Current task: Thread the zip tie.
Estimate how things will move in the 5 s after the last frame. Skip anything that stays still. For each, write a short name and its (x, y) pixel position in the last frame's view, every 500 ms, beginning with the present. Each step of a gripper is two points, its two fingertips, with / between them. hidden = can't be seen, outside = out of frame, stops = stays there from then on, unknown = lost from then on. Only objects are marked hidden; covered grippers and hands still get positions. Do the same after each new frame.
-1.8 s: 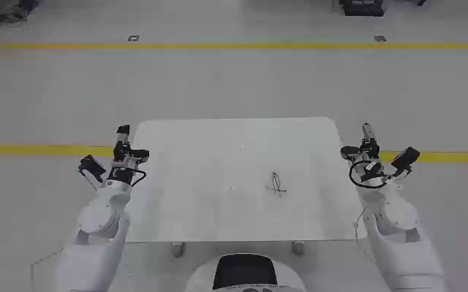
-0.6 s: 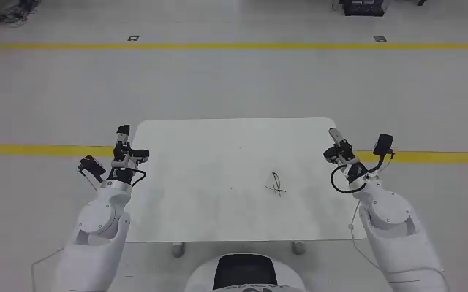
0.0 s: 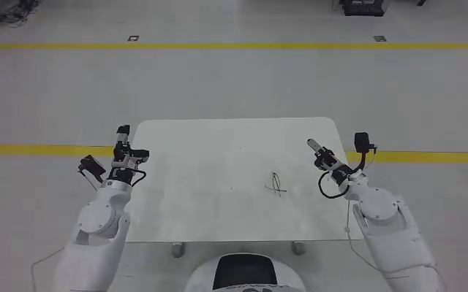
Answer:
robot's right gripper: (309, 140)/(320, 158) (289, 147)/(314, 159) (283, 147)/(312, 154) (272, 154)/(305, 155) (270, 160)/(305, 155) (264, 169)/(298, 163) (265, 175)/(299, 168) (264, 177)/(298, 169) stops

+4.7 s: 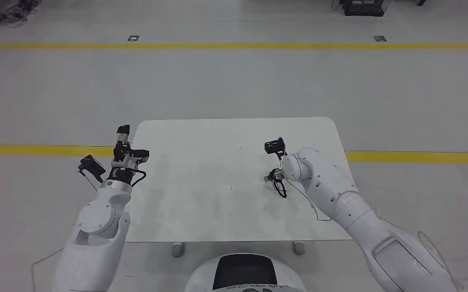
robot's right gripper: (263, 180)/(296, 171) (263, 178)/(296, 171) (262, 179)/(295, 171) (263, 179)/(293, 173) (272, 180)/(284, 177) (272, 181)/(282, 179) (275, 182)/(277, 181) (275, 183)/(278, 182) (275, 183)/(278, 182) (276, 183)/(277, 183) (276, 178)/(277, 178)

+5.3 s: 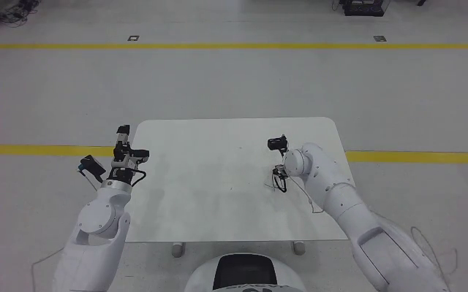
black zip tie: (276, 180) (284, 177) (284, 180) (284, 183) (284, 186) (270, 177) (267, 175) (267, 175) (270, 174) (273, 166) (274, 162)
robot's left gripper: (142, 152)/(124, 126) (142, 152)/(124, 126) (142, 152)/(124, 126) (142, 152)/(124, 126) (142, 152)/(124, 126) (142, 152)/(124, 126) (142, 152)/(124, 126) (144, 150)/(129, 127) (170, 165)/(169, 154) (219, 159)/(232, 161) (232, 160)/(250, 167)
robot's right gripper: (277, 173)/(278, 173) (282, 174)/(282, 174) (286, 184)/(286, 184) (289, 195)/(289, 195) (281, 183)/(281, 183) (264, 172)/(264, 172) (264, 172)/(264, 172) (264, 172)/(264, 172) (267, 171)/(267, 171) (273, 160)/(273, 160) (273, 158)/(273, 158)

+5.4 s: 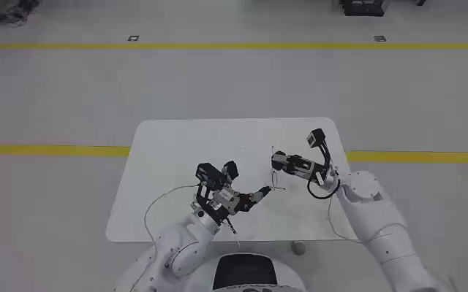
robot's left gripper: (233, 164)/(270, 191) (238, 164)/(276, 198) (232, 159)/(271, 193) (232, 159)/(271, 193) (232, 159)/(271, 193) (240, 156)/(270, 193) (244, 158)/(271, 195) (245, 159)/(275, 196) (248, 158)/(278, 196) (248, 160)/(279, 197) (247, 164)/(280, 196)

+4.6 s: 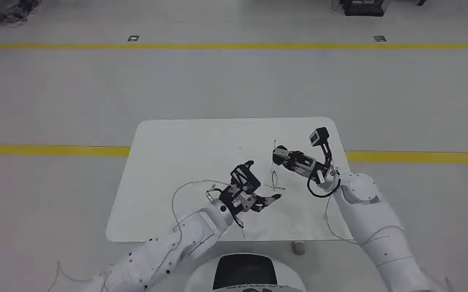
black zip tie: (273, 155) (274, 155) (275, 154) (274, 151) (273, 149) (272, 147) (271, 145) (269, 144) stops
robot's left gripper: (248, 161)/(280, 198) (247, 165)/(280, 195) (248, 171)/(276, 187) (255, 179)/(267, 174) (263, 180)/(249, 153) (267, 181)/(251, 150) (269, 178)/(244, 143) (271, 177)/(241, 140) (272, 172)/(246, 140) (268, 162)/(255, 146) (268, 162)/(255, 146)
robot's right gripper: (273, 151)/(273, 151) (274, 150)/(274, 150) (273, 149)/(273, 149) (275, 148)/(275, 148) (274, 145)/(274, 145) (271, 144)/(271, 145) (271, 141)/(271, 141) (271, 140)/(270, 140) (268, 140)/(268, 140) stops

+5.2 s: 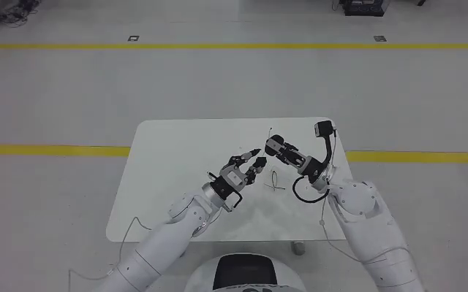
black zip tie: (267, 144) (266, 145) (267, 150) (268, 155) (268, 158) (263, 170) (258, 174) (247, 173) (252, 180) (252, 185) (255, 183)
robot's left gripper: (265, 158)/(258, 149) (265, 158)/(259, 150) (262, 154)/(262, 154) (256, 154)/(256, 154) (258, 158)/(257, 158) (256, 172)/(256, 172) (250, 172)/(250, 172) (239, 172)/(239, 172) (244, 178)/(244, 178) (246, 182)/(246, 182) (248, 180)/(248, 180)
robot's right gripper: (266, 141)/(267, 141) (266, 141)/(266, 141) (266, 142)/(266, 142) (283, 137)/(279, 145) (287, 137)/(280, 148) (287, 137)/(280, 148) (287, 138)/(279, 148) (296, 163)/(282, 180) (290, 168)/(280, 185) (282, 175)/(274, 190) (282, 174)/(270, 191)

